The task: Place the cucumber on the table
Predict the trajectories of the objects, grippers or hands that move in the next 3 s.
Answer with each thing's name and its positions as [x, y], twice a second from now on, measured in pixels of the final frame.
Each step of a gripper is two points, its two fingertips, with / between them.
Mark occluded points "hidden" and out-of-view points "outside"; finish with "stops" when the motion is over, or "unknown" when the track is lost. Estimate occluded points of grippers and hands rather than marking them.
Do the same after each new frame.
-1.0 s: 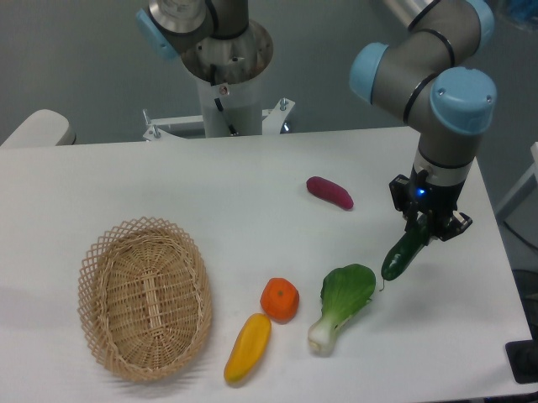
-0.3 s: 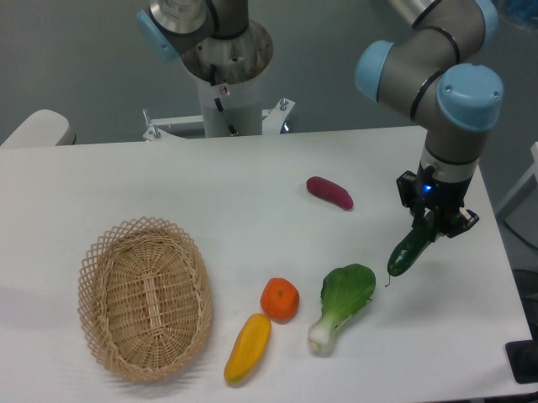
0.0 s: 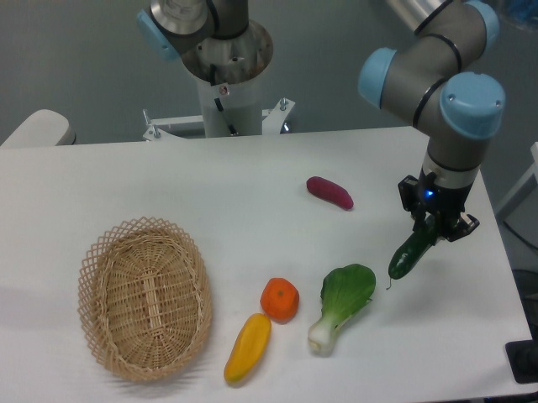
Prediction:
green cucumber: [414, 247] [414, 252] [355, 230] [337, 232] [319, 233] [311, 234] [311, 234]
gripper: [433, 238]/[424, 231] [435, 243]/[427, 236] [374, 221]/[368, 213] [320, 228]/[313, 221] [332, 236]/[305, 208] [373, 246]/[337, 217] [452, 245]/[408, 218]

